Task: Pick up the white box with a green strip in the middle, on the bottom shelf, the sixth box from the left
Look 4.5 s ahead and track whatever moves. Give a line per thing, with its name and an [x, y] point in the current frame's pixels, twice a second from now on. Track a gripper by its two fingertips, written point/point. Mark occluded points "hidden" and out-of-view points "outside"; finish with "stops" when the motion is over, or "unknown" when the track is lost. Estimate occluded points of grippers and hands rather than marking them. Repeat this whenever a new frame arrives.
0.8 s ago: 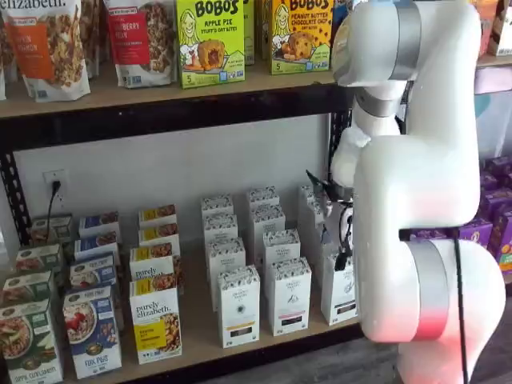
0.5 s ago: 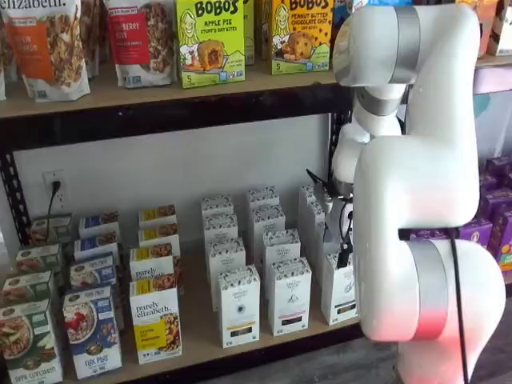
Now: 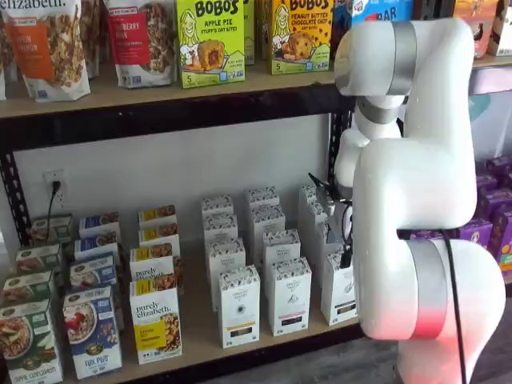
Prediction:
gripper: [344, 265]/[331, 243] [343, 266]/[331, 245] [342, 271]/[329, 251] [343, 275]/[331, 255] [345, 279]/[334, 260] [344, 279]/[334, 262] [343, 277]/[336, 264] [345, 279]/[337, 266] [344, 277]/[335, 262] [347, 272]/[338, 256]

